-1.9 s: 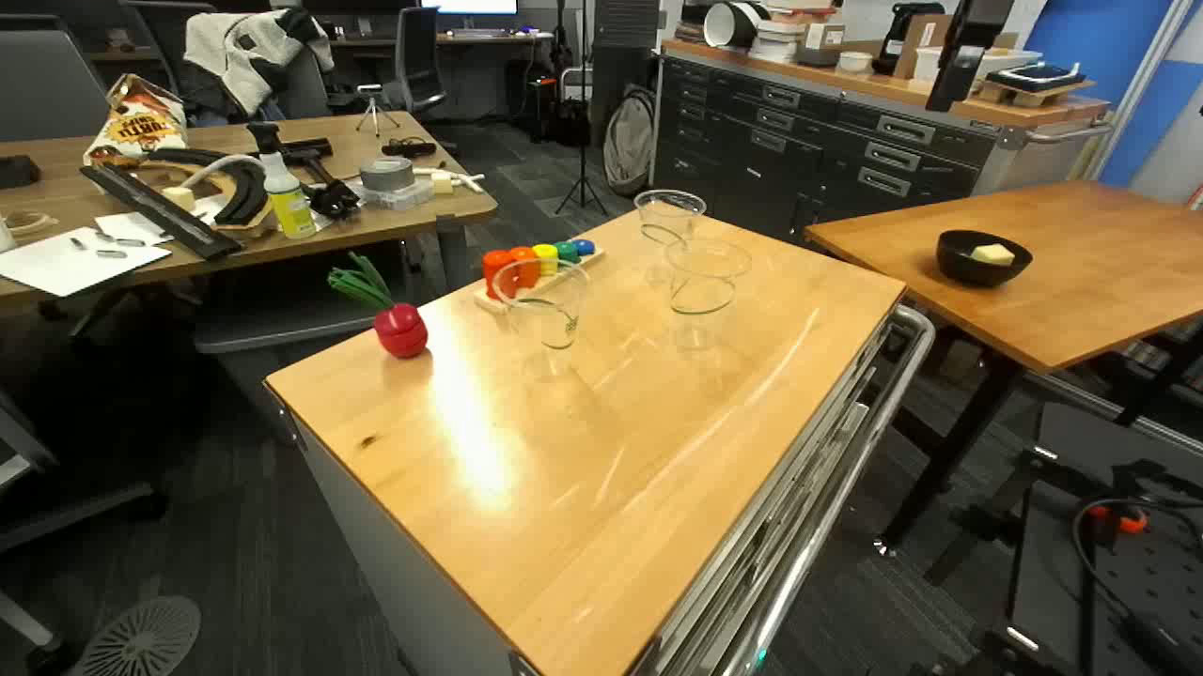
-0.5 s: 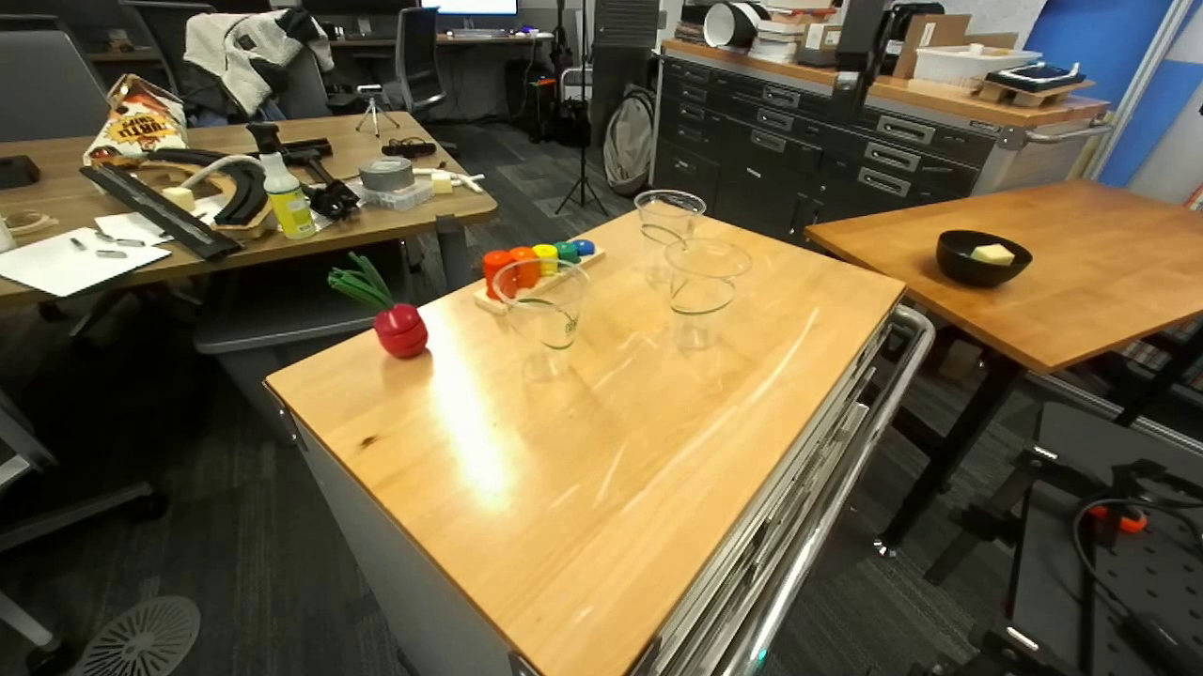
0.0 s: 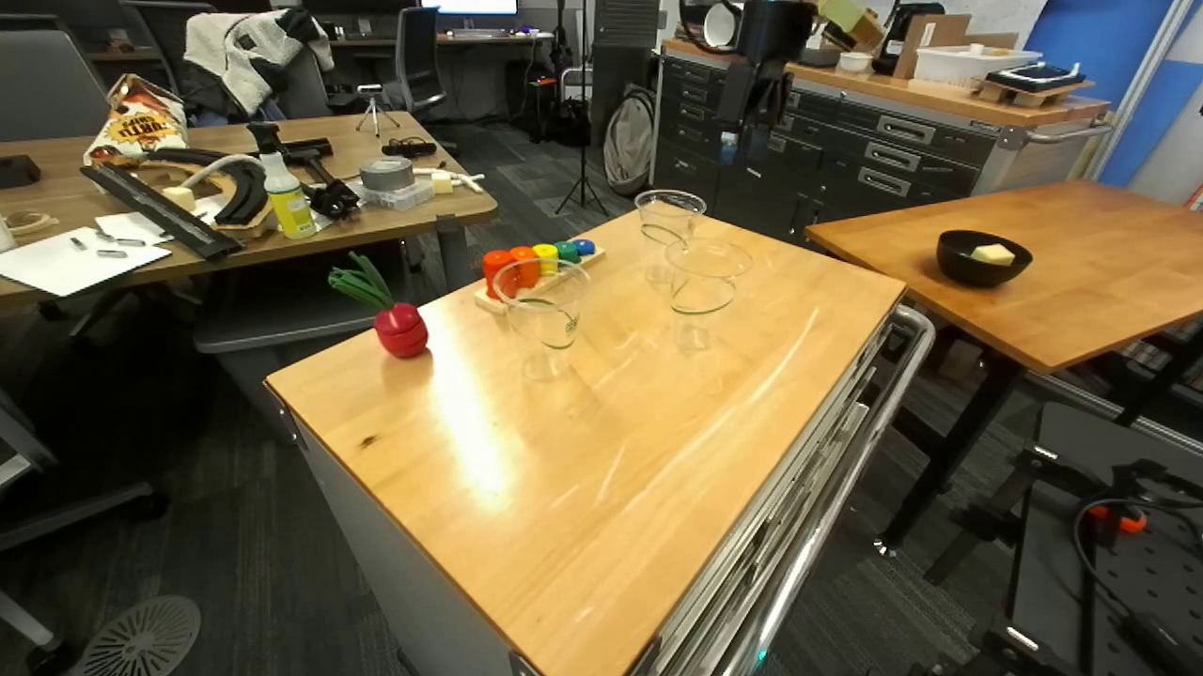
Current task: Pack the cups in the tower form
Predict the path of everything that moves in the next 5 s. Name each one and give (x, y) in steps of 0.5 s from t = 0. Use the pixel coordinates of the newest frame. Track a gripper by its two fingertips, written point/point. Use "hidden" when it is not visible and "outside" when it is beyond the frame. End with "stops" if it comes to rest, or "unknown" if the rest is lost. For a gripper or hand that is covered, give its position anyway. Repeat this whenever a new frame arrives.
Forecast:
clear plastic cup: (667, 235) (667, 235) (668, 233) (678, 222) (705, 194) (732, 167) (750, 170) (751, 207) (743, 215) (733, 202) (724, 195)
gripper: (755, 163)/(729, 170) (710, 184)/(677, 192) (689, 216)/(671, 221) (694, 215)/(693, 215) (728, 131)/(727, 131) (765, 106)/(765, 105) (755, 167)/(754, 167) (759, 200)/(759, 200) (744, 219)/(744, 219) (734, 192)/(735, 192) (730, 185)/(730, 185)

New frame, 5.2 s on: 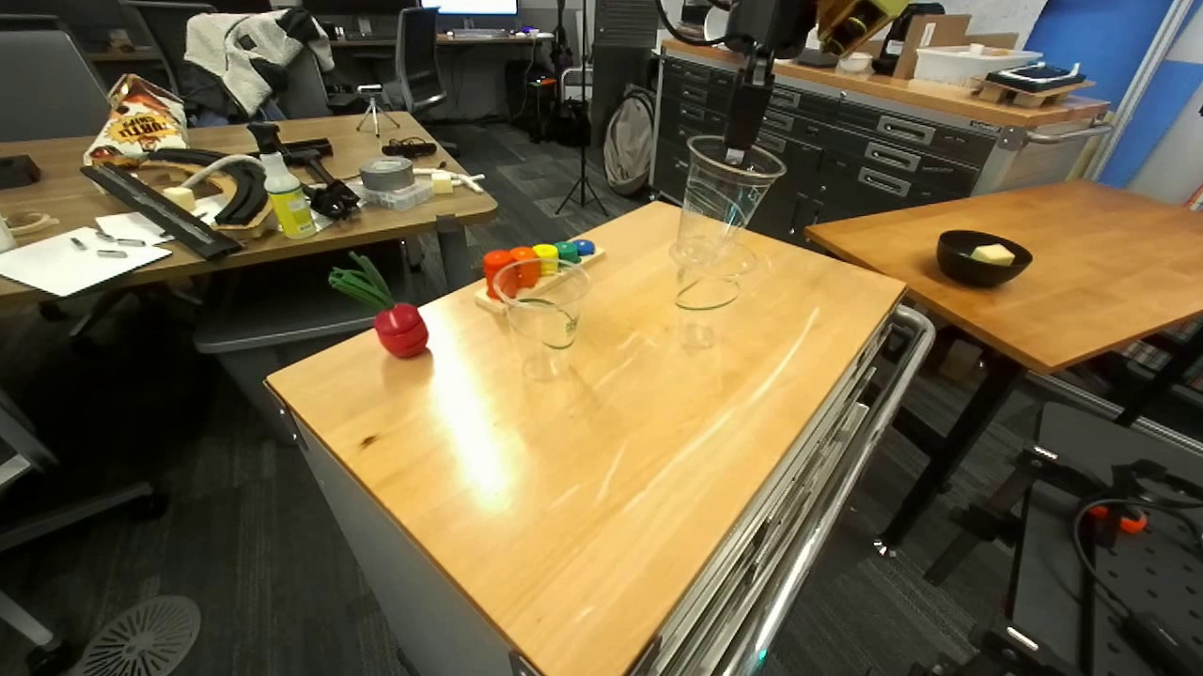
clear plastic cup: (720, 201) (719, 258) (710, 289) stops
clear plastic cup: (543, 317) (543, 317) (543, 317) (543, 317) (543, 317) (542, 316) (538, 314) (544, 313) (563, 297) (632, 212) (729, 96)
gripper: (726, 192)/(727, 192) (729, 218)/(731, 221) (716, 204)/(722, 214) (666, 202)/(675, 218) (618, 244)/(608, 268) (581, 269)/(559, 301) (565, 257)/(539, 289) (573, 281)/(557, 306) (571, 292)/(568, 297) (638, 208)/(638, 208) (739, 87)/(739, 88)

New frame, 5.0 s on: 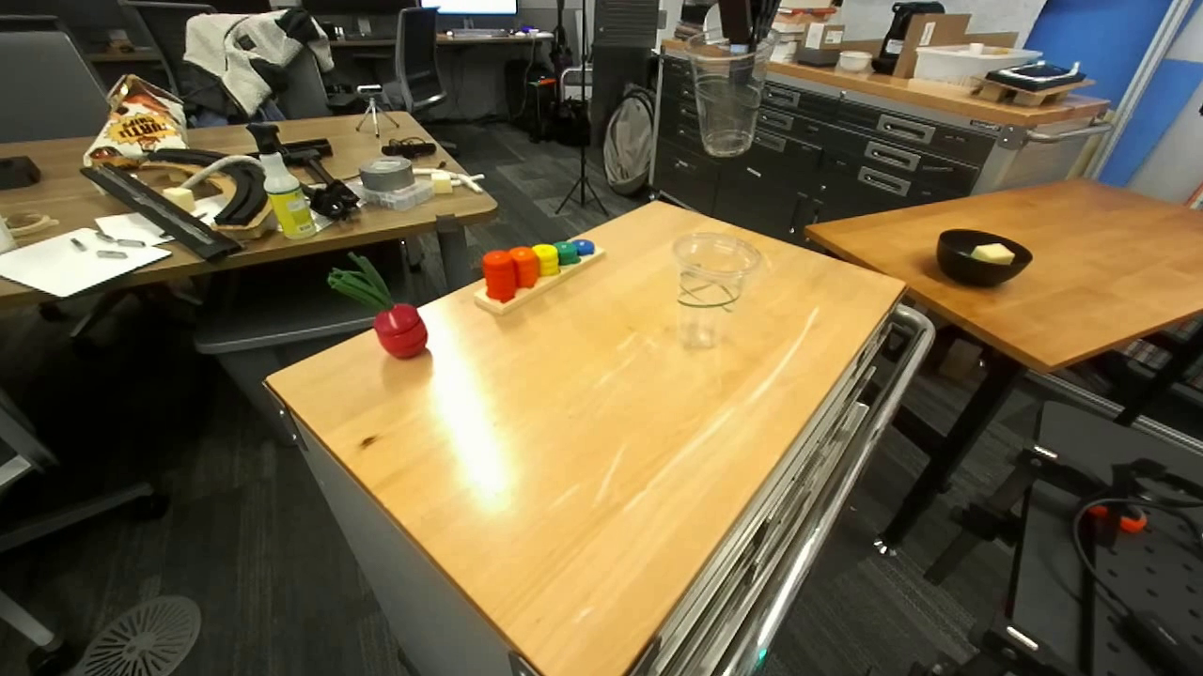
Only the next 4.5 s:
clear plastic cup: (729, 96) (740, 127) (751, 162) (762, 184) (747, 196) (734, 198) (729, 195) (725, 204) (712, 285) (712, 285)
gripper: (739, 87)/(739, 88) (745, 124)/(745, 124) (758, 171)/(758, 171) (764, 178)/(764, 178) (741, 205)/(742, 205) (729, 205)/(729, 205) (725, 201)/(725, 201) (725, 200)/(725, 201) (732, 207)/(733, 210) (816, 141)/(823, 140)

